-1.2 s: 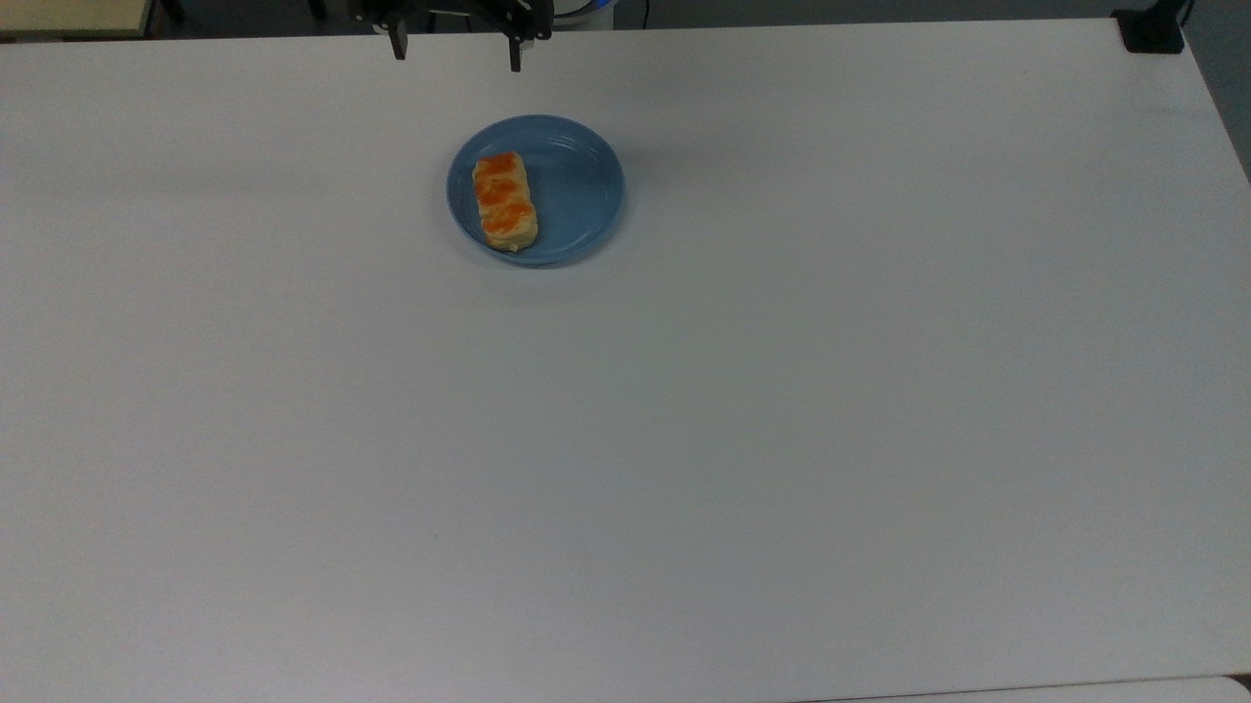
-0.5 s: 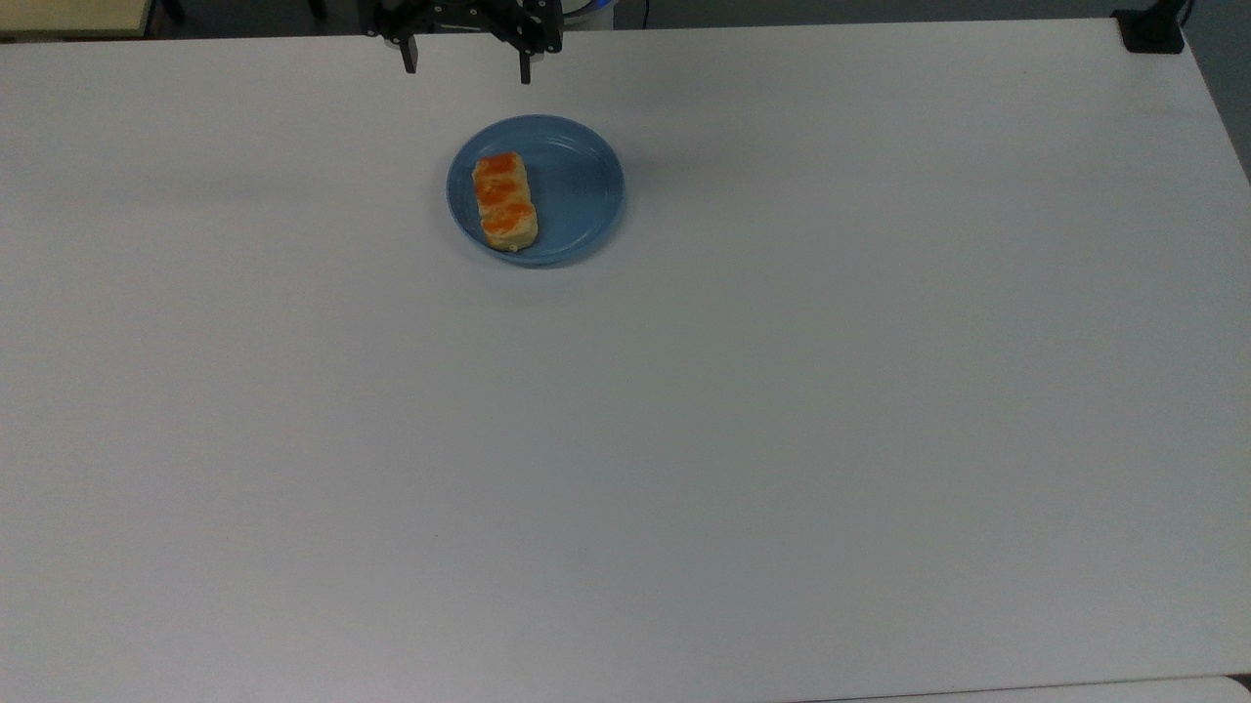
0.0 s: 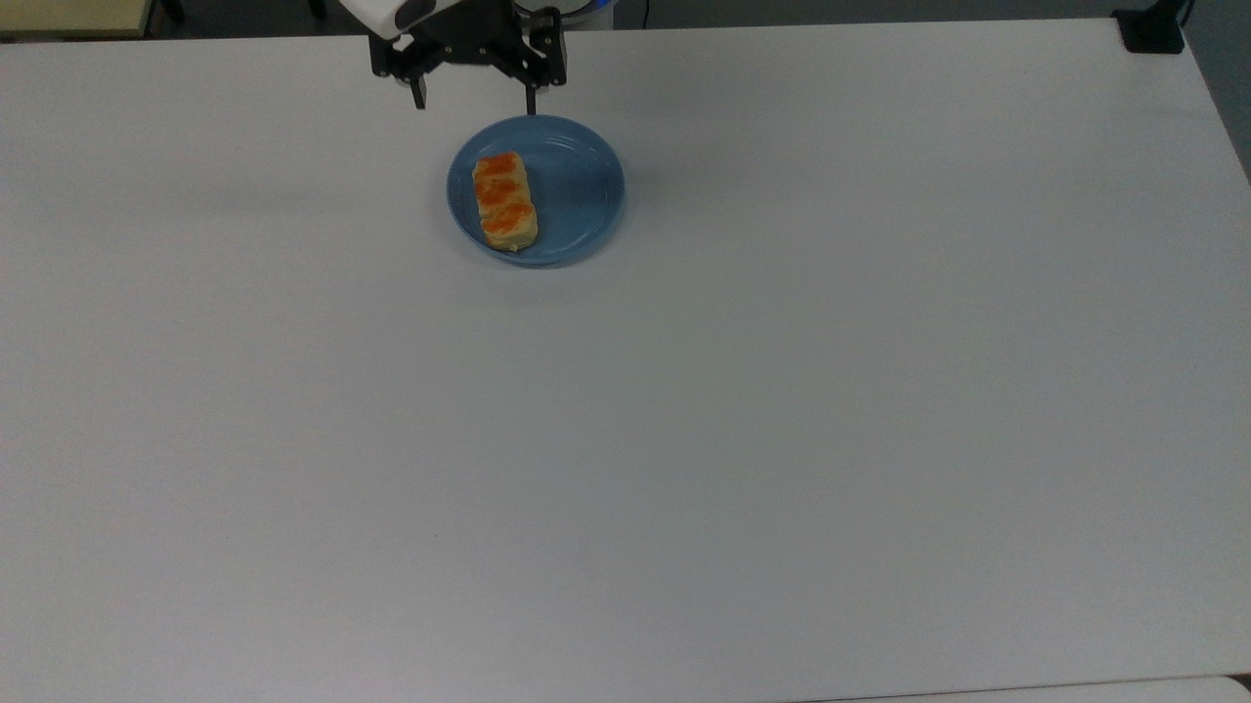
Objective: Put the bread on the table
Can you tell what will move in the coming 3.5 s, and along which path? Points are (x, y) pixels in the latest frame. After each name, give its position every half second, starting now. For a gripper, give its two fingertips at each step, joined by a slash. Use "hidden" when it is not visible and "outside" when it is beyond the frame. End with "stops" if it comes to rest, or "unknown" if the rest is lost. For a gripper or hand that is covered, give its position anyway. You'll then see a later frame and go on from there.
golden bread roll: (504, 201) (504, 201) (506, 201) (488, 195) (409, 230) (329, 302) (318, 349) (326, 351)
robot gripper: (420, 107)/(532, 115) (467, 174)/(559, 173) (478, 204)/(552, 204) (468, 199)/(514, 196) (388, 234)/(434, 232) (302, 304)/(353, 309) (281, 323)/(352, 338) (272, 268)/(379, 295)

